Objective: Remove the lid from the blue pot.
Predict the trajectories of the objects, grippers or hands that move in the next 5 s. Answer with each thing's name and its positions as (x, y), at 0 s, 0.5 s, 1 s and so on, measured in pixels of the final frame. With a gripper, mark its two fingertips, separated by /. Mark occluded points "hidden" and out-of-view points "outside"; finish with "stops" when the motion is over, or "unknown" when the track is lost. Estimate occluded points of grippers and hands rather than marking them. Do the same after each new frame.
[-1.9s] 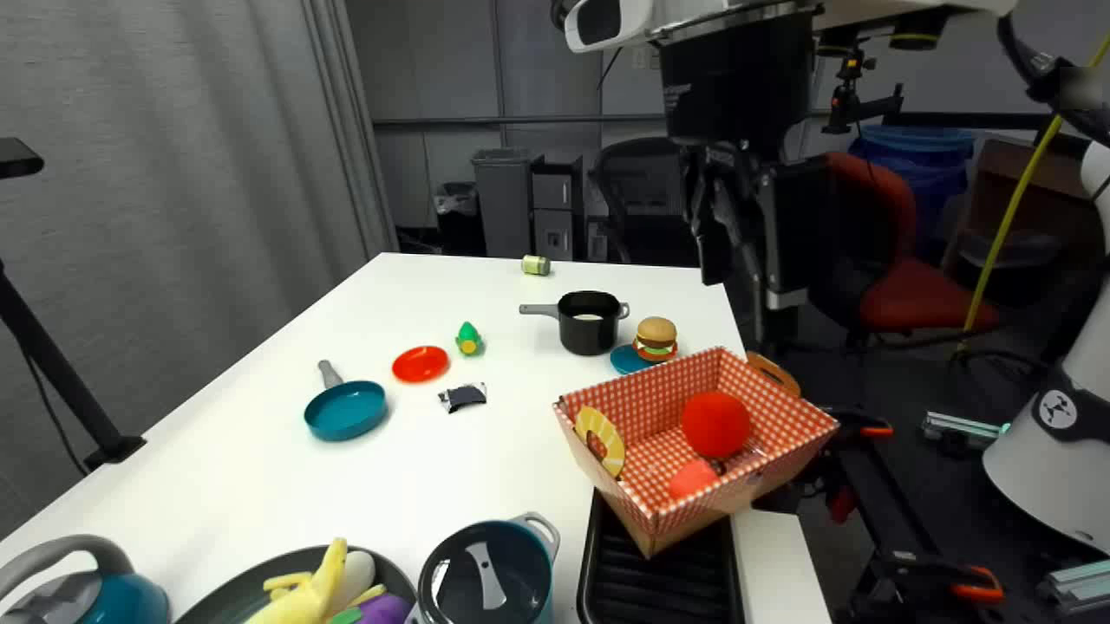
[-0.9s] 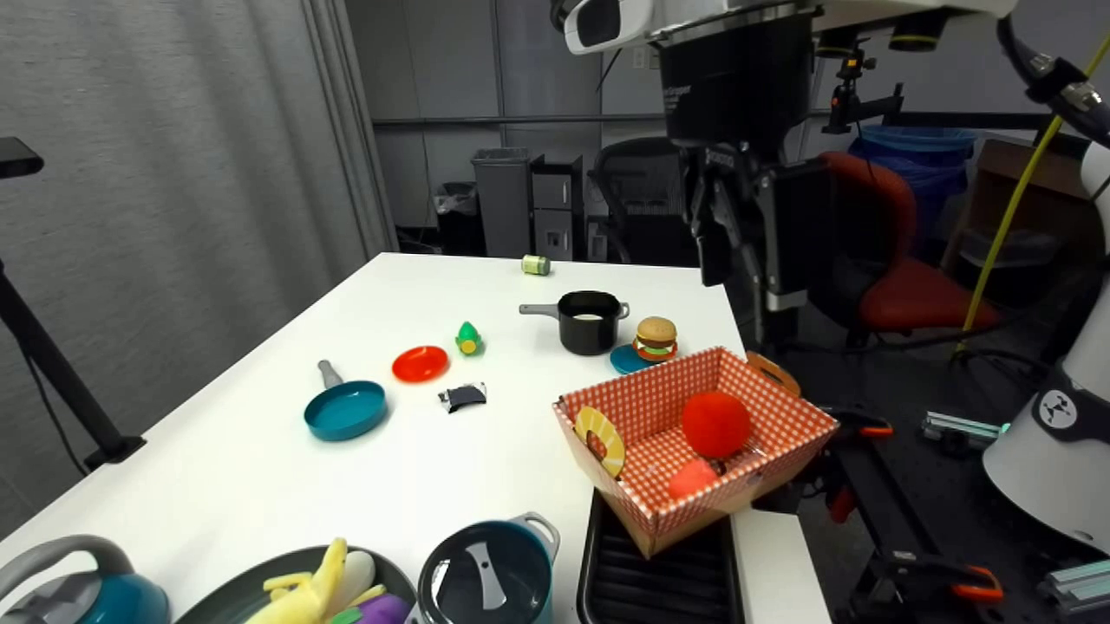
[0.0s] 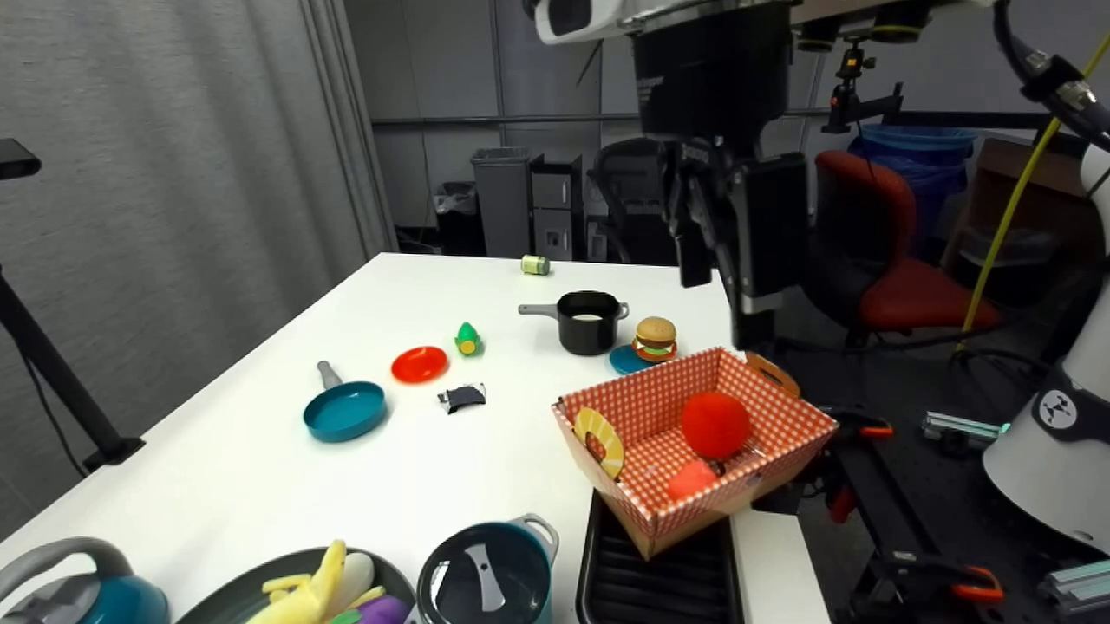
gripper: (696, 281)/(747, 335) (528, 327)/(535, 405) (399, 404)/(344, 516) (261, 453)/(110, 577) (229, 494)/outside (278, 403)/(150, 479) (346, 373)/(246, 436) (374, 374)/(282, 440) (374, 373)/(280, 438) (371, 375)/(276, 442) (396, 421)/(305, 503)

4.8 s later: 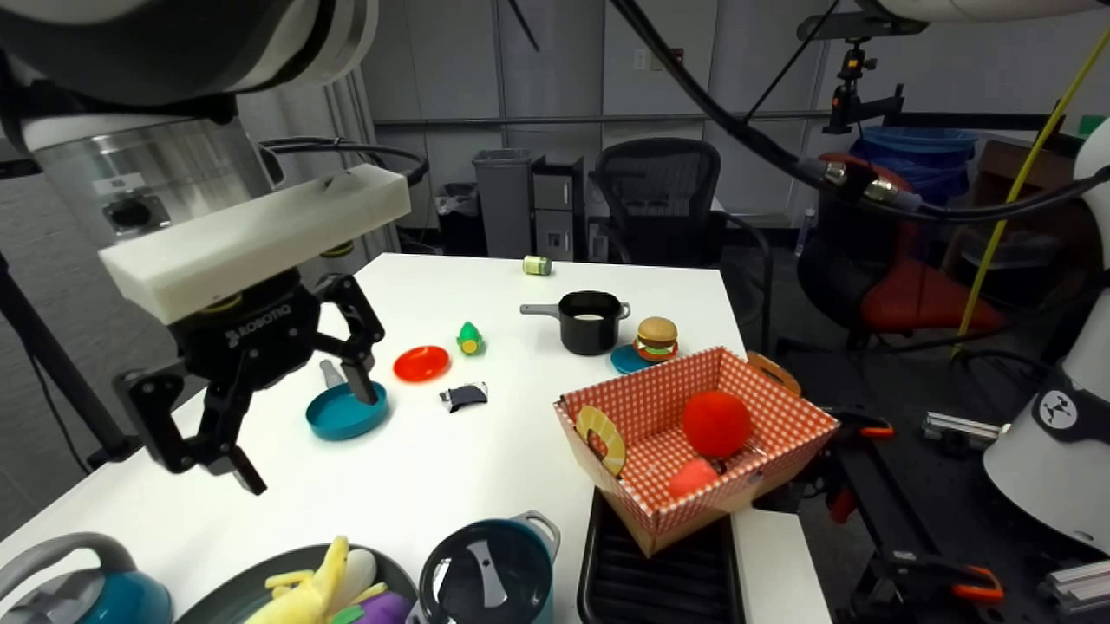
glass pot lid with gray handle: (486, 577) (486, 577) (486, 577) (486, 577) (486, 577) (486, 577) (486, 577) (487, 575) (488, 556) (490, 539) (493, 527)
gripper: (366, 397)/(264, 475) (459, 464)/(387, 550) (534, 523)/(479, 622) (553, 544)/outside (564, 542)/outside (558, 537)/outside (538, 533)/outside (525, 536)/outside (517, 515)/(447, 591) (522, 490)/(447, 548) (483, 336)/(416, 369)

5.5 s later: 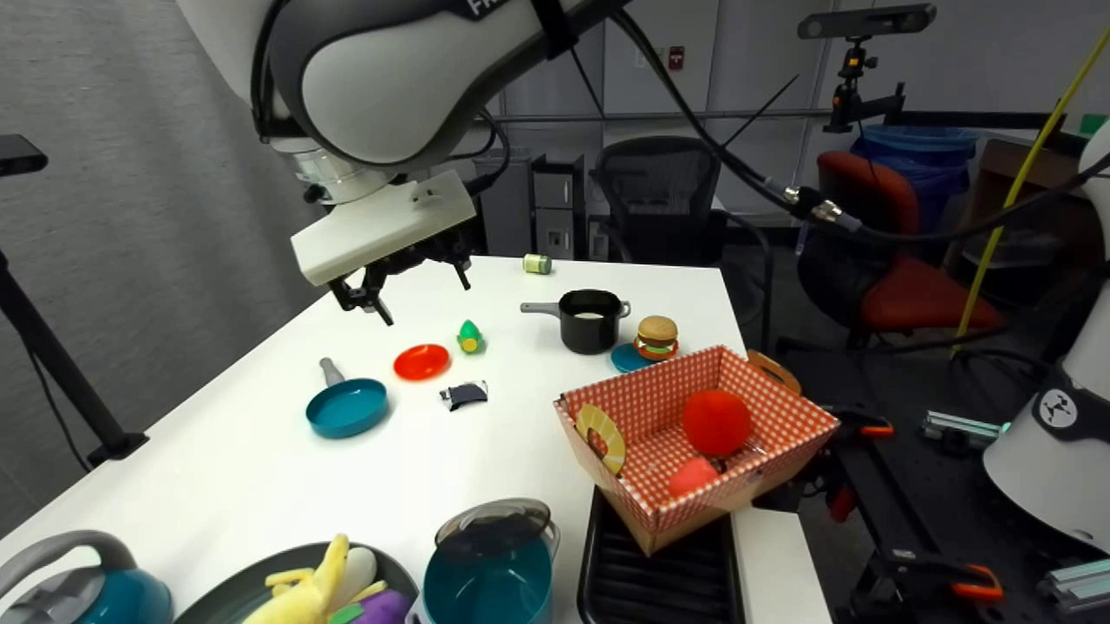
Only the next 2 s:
gripper: (463, 286)/(394, 318) (453, 292)/(383, 326) (460, 313)/(391, 352) (467, 323)/(400, 365) (468, 327)/(404, 373)

